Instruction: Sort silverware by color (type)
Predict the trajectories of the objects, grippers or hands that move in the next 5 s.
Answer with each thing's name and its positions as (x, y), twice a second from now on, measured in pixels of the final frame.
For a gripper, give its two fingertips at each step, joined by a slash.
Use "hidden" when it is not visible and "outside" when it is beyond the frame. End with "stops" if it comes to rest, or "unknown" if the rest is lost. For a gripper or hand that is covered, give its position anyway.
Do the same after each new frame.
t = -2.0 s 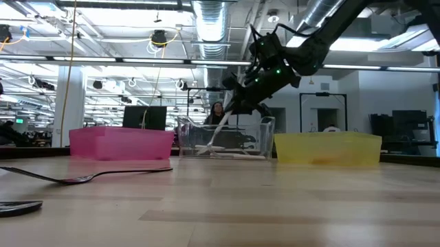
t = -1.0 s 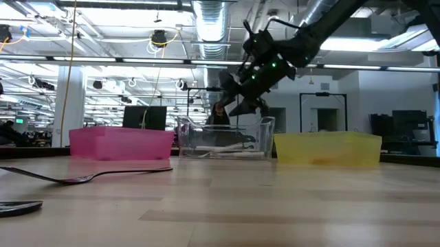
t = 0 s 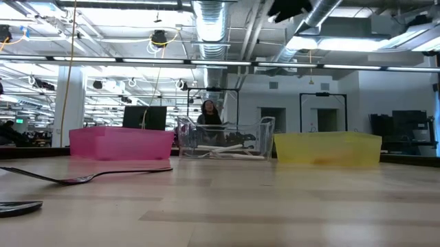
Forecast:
black metal fork: (85, 176) (85, 176) (85, 176) (85, 176) (85, 176) (85, 176) (84, 176) (82, 176) (86, 167) (93, 147) (110, 112)
robot's left gripper: outside outside outside (100, 20)/(96, 10) (79, 95)/(71, 83) (98, 148)/(108, 143) (111, 160)/(122, 159) (106, 174)/(116, 174) (91, 187)/(95, 190) (97, 175)/(97, 176) (134, 106)/(134, 106)
robot's right gripper: (266, 18)/(273, 24) outside outside/(295, 22) (283, 44)/(284, 62) (279, 80)/(282, 91) (279, 90)/(280, 99) (281, 88)/(281, 97) (281, 88)/(281, 97) (282, 89)/(282, 98) (282, 89)/(282, 98) (266, 78)/(269, 89)

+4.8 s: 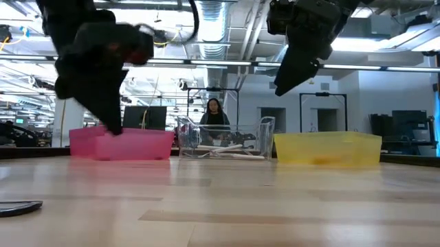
black metal fork: (98, 134) (127, 79) (157, 24) (175, 4) (184, 7) (192, 9) (194, 11) (196, 13) (201, 25) (200, 30) (168, 51)
robot's left gripper: (118, 134)/(118, 134) (153, 62)/(153, 62) outside outside outside outside outside outside (173, 3)/outside outside outside
robot's right gripper: (276, 85)/(277, 95) (242, 61)/(249, 76) outside/(211, 12) outside outside outside outside outside outside (212, 15)/(212, 16) (170, 37)/(170, 37)

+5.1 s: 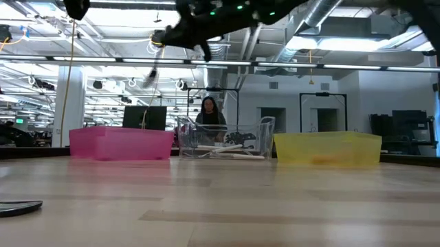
black metal fork: (159, 56) (149, 80) (138, 103) (128, 126) (131, 128) (133, 130) (128, 152) stops
robot's right gripper: (162, 40)/(162, 40) (130, 72)/(130, 72) (127, 108)/(127, 108) (131, 113)/(133, 114) (131, 114)/(134, 116) (131, 109)/(143, 120) (146, 72)/(157, 81) outside/(205, 6) outside outside outside

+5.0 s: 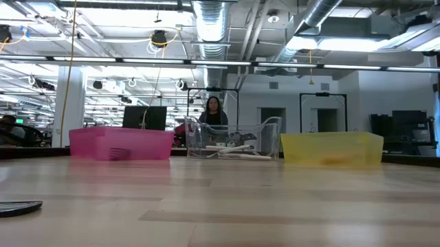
black metal fork: (5, 209) (5, 209) (5, 209) (5, 209) hidden hidden (40, 71) (86, 12) hidden hidden hidden
black metal fork: hidden hidden hidden hidden hidden (104, 166) (118, 168) stops

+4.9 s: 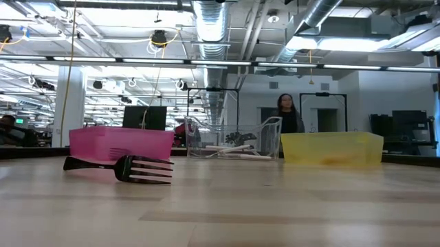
black metal fork: hidden hidden hidden (177, 1) (186, 11) (197, 23) (197, 39) (175, 56) (151, 72) (141, 91) (136, 110)
robot's left gripper: outside outside outside outside outside outside (131, 8)/outside (130, 11)/(132, 0) stops
robot's right gripper: outside outside outside outside outside (194, 10)/(195, 11) (202, 20)/(203, 22) (175, 34)/(176, 35) (151, 56)/(152, 57) (137, 81)/(138, 82) (135, 95)/(136, 95)

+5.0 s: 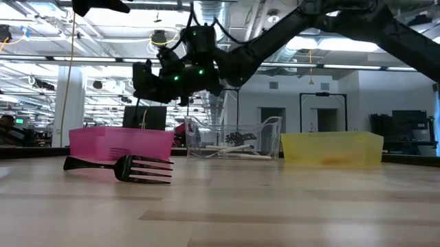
black metal fork: (136, 110) (137, 111) (139, 118) (136, 132) (132, 147) (131, 153) stops
robot's left gripper: (130, 11)/(133, 1) (130, 11)/(133, 2) (130, 11)/(133, 2) (130, 11)/(133, 2) (130, 10)/(134, 1) (131, 8)/outside (131, 8)/outside (108, 31)/(92, 14) (121, 82)/(96, 74) (119, 128)/(87, 125) (115, 148)/(86, 152)
robot's right gripper: (135, 95)/(136, 95) (138, 99)/(139, 100) (137, 106)/(140, 107) (137, 106)/(140, 107) (144, 80)/(147, 81) (186, 26)/(188, 28) (179, 15)/(181, 21) (175, 18)/(180, 40) (203, 19)/(201, 45) (224, 25)/(221, 51) (234, 38)/(231, 59)

